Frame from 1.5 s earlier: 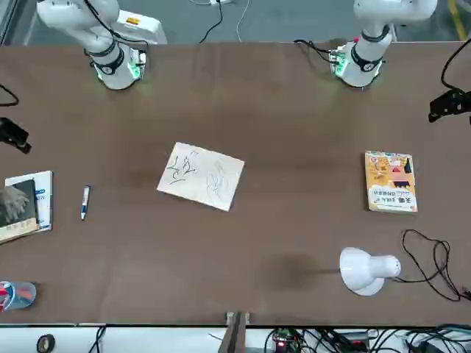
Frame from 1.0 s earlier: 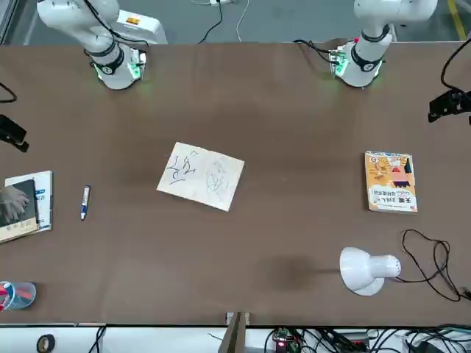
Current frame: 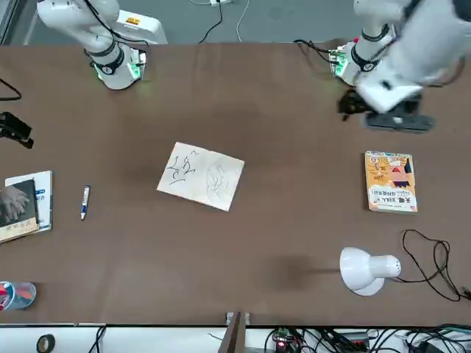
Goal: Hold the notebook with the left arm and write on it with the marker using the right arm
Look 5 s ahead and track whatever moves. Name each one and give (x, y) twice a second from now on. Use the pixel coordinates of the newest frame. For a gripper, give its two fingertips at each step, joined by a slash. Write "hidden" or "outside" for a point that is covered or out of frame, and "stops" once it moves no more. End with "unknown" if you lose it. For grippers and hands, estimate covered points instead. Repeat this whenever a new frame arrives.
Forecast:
left gripper: (30, 149)/(33, 141) (31, 149)/(34, 141) (32, 149)/(35, 141) (33, 149)/(36, 140) (34, 148)/(38, 140) (37, 148)/(40, 140) stops
right gripper: (341, 114)/(344, 121) (297, 120)/(301, 124) (252, 125)/(258, 127) (235, 134)/(241, 136) (226, 143)/(231, 144) (224, 148)/(229, 150) (222, 153)/(227, 155) (222, 159)/(227, 160) (226, 164)/(231, 166) (228, 168)/(233, 170) (230, 172)/(235, 174)

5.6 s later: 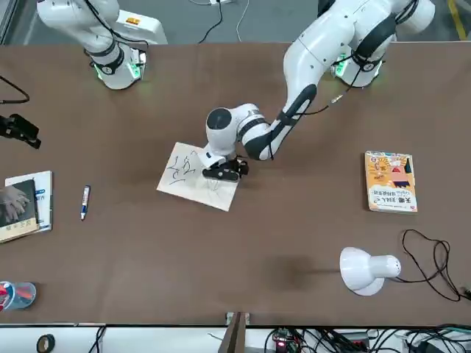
left gripper: (38, 149)/(40, 140) (38, 149)/(40, 140) (39, 150)/(42, 141) (45, 154)/(47, 146) (51, 161)/(53, 153) (55, 177)/(57, 170) (59, 193)/(60, 187) (64, 206)/(66, 200) (78, 205)/(80, 199) (80, 205)/(85, 200) (81, 204)/(88, 201)

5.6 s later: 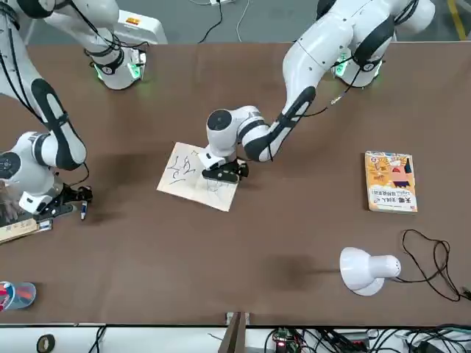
blue and white marker: (85, 202) (85, 202) (85, 202) (85, 202) (85, 203) (80, 202) (81, 202) (93, 199) (111, 193) (120, 188) (130, 185)
left gripper: (81, 204)/(91, 202) (81, 204)/(93, 203) (81, 205)/(95, 204) (80, 206)/(95, 204) (81, 206)/(90, 206) (77, 207)/(84, 206) (78, 207)/(85, 206) (90, 204)/(96, 203) (109, 199)/(114, 197) (119, 195)/(123, 192) (129, 192)/(133, 190)

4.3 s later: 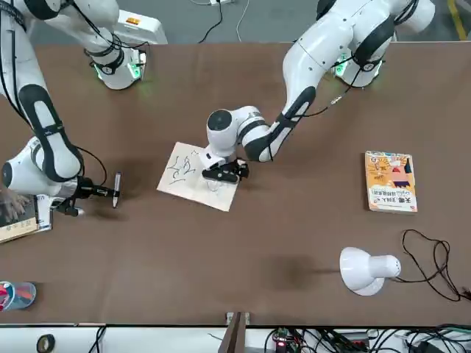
blue and white marker: (116, 190) (126, 187) (138, 183) (152, 179) (163, 174) (168, 168) (171, 161) (175, 155) (180, 149) (180, 151) (180, 146)
left gripper: (115, 196)/(119, 193) (125, 193)/(129, 191) (136, 190)/(140, 188) (151, 187)/(155, 185) (163, 182)/(166, 179) (168, 175)/(170, 172) (172, 167)/(174, 164) (176, 160)/(177, 157) (180, 156)/(182, 153) (180, 157)/(182, 154) (181, 152)/(182, 150)

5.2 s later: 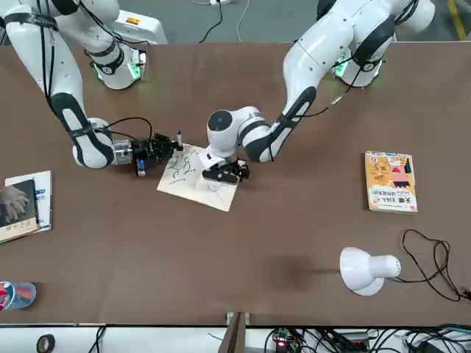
blue and white marker: (180, 144) (181, 144) (181, 143) (182, 142) (183, 141) (184, 140) (185, 139) (185, 138) (188, 139) (190, 140) (189, 142)
left gripper: (181, 150)/(183, 147) (181, 150)/(183, 147) (182, 149)/(183, 146) (183, 149)/(184, 146) (183, 148)/(185, 145) (184, 147)/(186, 144) (186, 145)/(187, 142) (187, 145)/(188, 142) (189, 145)/(191, 143) (190, 147)/(192, 144) (190, 149)/(192, 146)

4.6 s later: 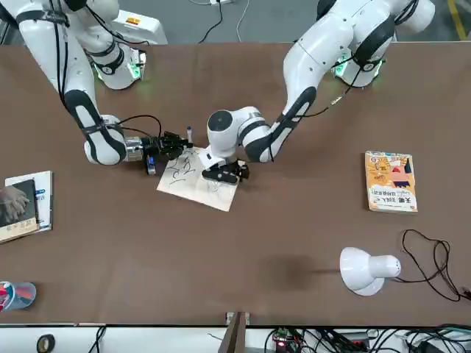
blue and white marker: (190, 140) (189, 143) (189, 145) (187, 147) (184, 149) (182, 151) (179, 152) (177, 154) (176, 154) (178, 152) (180, 152)
left gripper: (191, 147)/(192, 144) (190, 150)/(192, 147) (190, 152)/(191, 149) (188, 155)/(189, 152) (185, 157)/(186, 154) (182, 159)/(184, 156) (180, 159)/(181, 157) (177, 160)/(179, 158) (177, 161)/(178, 158) (179, 160)/(180, 157) (180, 159)/(182, 156)

